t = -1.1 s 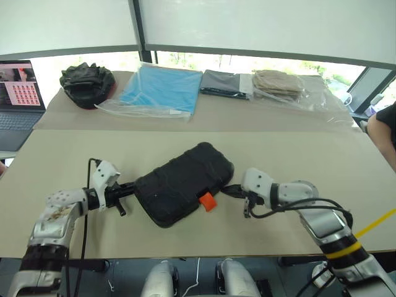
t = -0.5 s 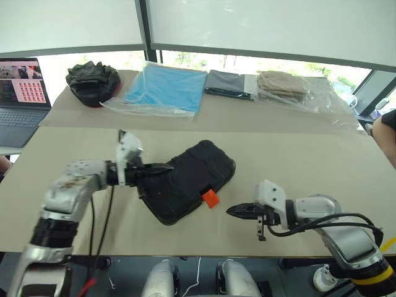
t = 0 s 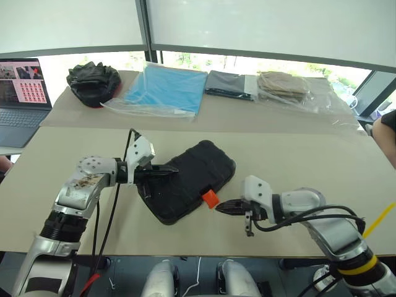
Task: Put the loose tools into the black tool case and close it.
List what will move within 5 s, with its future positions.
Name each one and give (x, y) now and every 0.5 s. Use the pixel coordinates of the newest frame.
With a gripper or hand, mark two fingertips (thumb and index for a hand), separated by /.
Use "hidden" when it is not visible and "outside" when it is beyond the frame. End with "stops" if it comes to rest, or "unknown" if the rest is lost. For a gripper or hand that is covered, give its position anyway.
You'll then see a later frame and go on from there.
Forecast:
black tool case with orange latch: (186, 182) (185, 182) (185, 181) (185, 181) (184, 181) (179, 179) (175, 177) (170, 176) (168, 176) (165, 176) (160, 176)
right gripper: (215, 209)/(217, 207) (215, 206)/(216, 204) (215, 204)/(216, 202) (211, 203)/(212, 201) (207, 199)/(208, 197) (203, 197)/(205, 194) (199, 195)/(200, 193) (196, 191)/(197, 188) (194, 188)/(195, 186) (190, 187)/(192, 185) (186, 185)/(187, 183)
human hand: outside outside outside outside outside (377, 147)/(381, 154) (380, 145)/(383, 150) (383, 140)/(384, 147) (381, 137)/(380, 143) (379, 135)/(379, 141) (376, 134)/(374, 140)

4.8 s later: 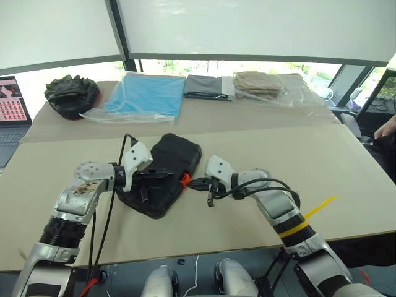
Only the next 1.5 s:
left gripper: (174, 174)/(173, 172) (173, 174)/(172, 172) (169, 175)/(167, 172) (153, 177)/(150, 167)
right gripper: (186, 186)/(187, 183) (185, 185)/(186, 183) (187, 183)/(188, 180) (202, 185)/(204, 178)

